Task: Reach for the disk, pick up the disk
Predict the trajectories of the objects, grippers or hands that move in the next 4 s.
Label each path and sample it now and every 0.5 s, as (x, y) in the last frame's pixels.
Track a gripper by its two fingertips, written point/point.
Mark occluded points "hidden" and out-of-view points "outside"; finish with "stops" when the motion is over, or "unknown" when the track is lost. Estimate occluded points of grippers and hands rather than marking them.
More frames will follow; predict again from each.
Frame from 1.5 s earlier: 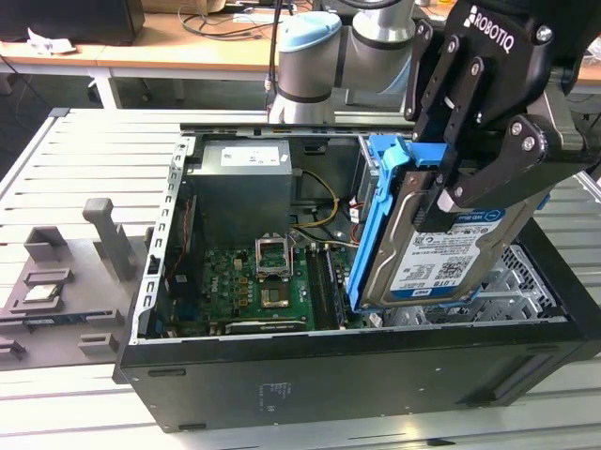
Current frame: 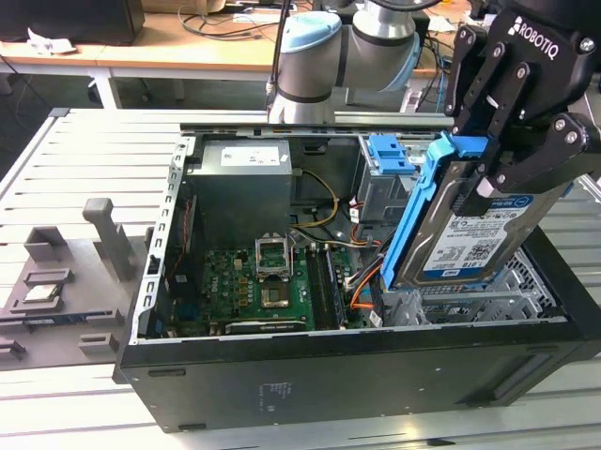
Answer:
hard disk in blue caddy: (480, 214) (491, 210) (502, 207) (511, 205) (519, 204) (526, 202) (526, 203) (519, 206) (515, 212)
black Robotiq gripper: (469, 212)/(462, 196) (481, 208)/(474, 193) (493, 205)/(486, 190) (504, 203)/(496, 188) (514, 202)/(506, 187) (523, 200)/(515, 185) (522, 201)/(514, 186) (514, 205)/(505, 190) (509, 210)/(501, 195)

